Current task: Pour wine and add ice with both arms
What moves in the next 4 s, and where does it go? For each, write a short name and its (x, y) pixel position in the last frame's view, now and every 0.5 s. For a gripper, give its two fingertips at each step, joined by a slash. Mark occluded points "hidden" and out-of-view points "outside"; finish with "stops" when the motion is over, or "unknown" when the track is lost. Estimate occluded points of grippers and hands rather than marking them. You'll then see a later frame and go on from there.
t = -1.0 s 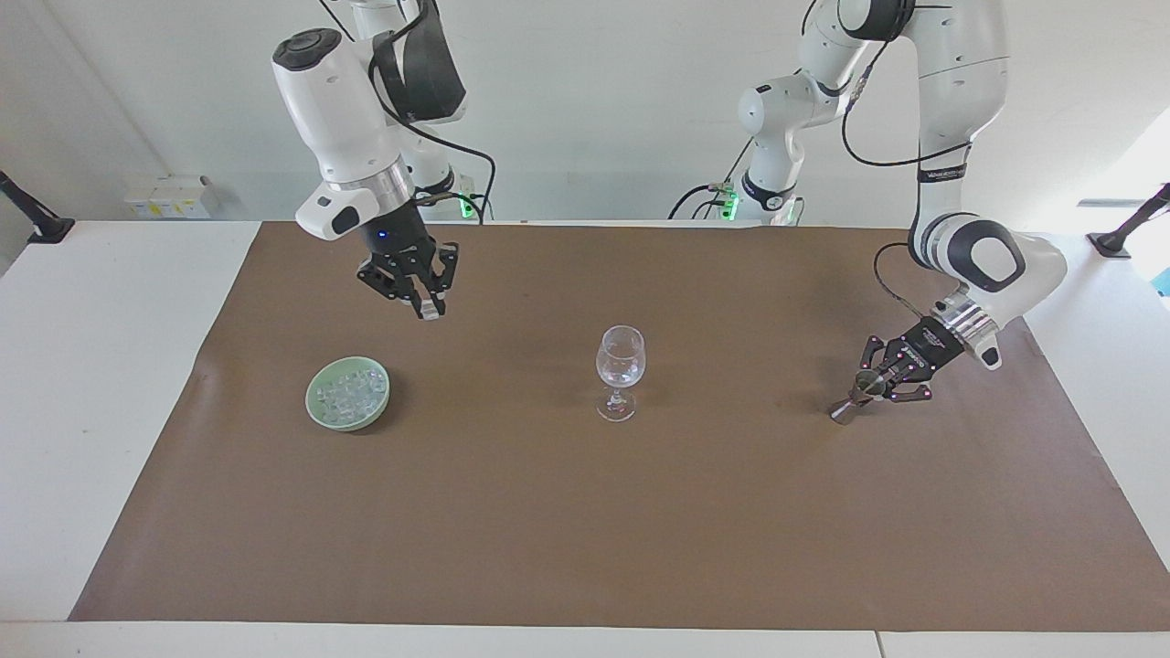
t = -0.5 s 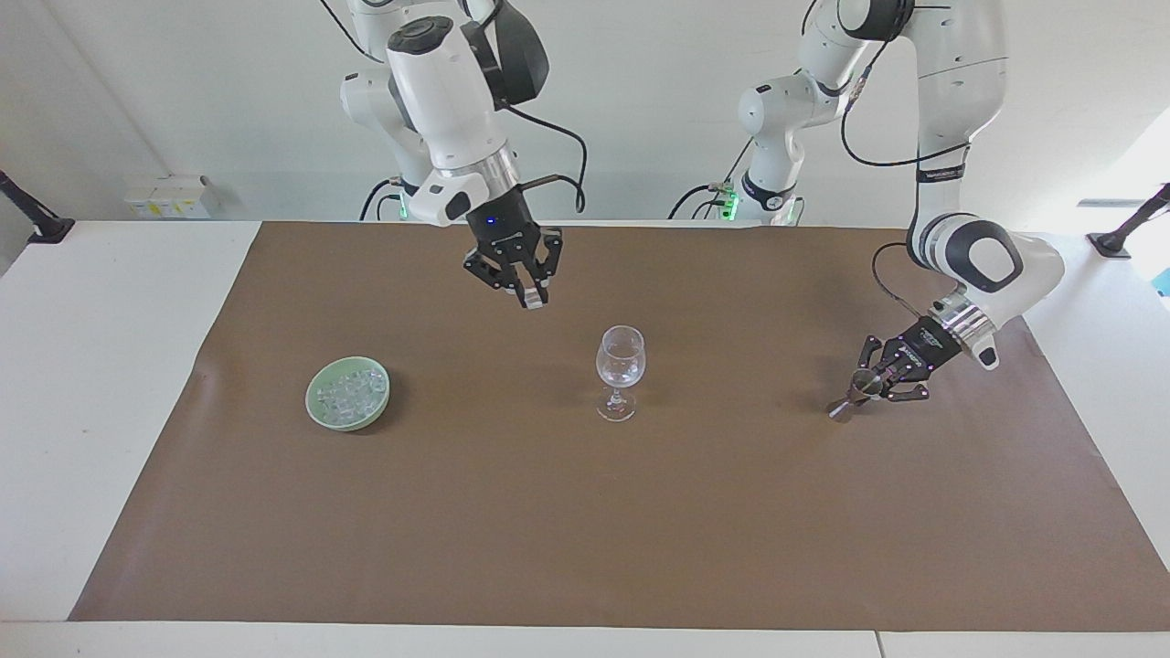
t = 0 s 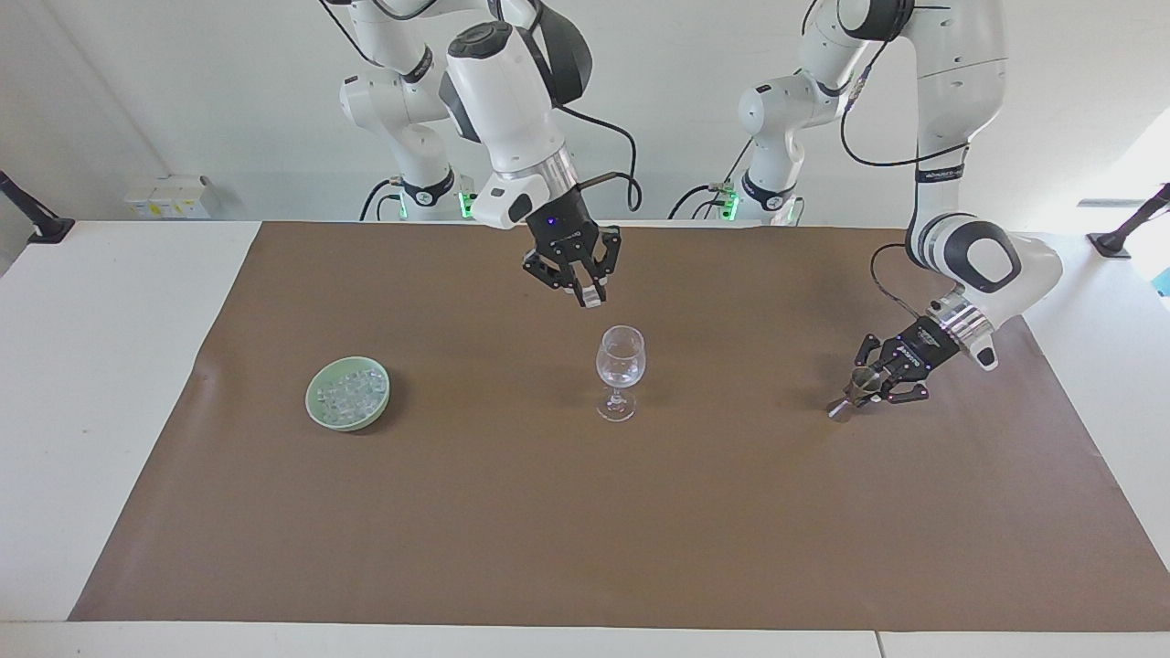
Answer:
clear ice cube: (590, 296) (628, 326) (620, 337) (622, 367) stops
robot's left gripper: (886, 414)/(852, 376) (931, 399)/(901, 361) (971, 392)/(944, 356) (985, 378)/(970, 345) (978, 344)/(1000, 326) (930, 300)/(985, 293) (890, 282)/(949, 278) (889, 270)/(946, 267) (893, 263)/(950, 260)
robot's right gripper: (609, 325)/(624, 321) (617, 338)/(632, 334) (614, 342)/(628, 337) (608, 342)/(634, 335) (535, 317)/(594, 306) (428, 250)/(490, 250) (341, 217)/(404, 222) (317, 214)/(381, 220) (298, 221)/(363, 230)

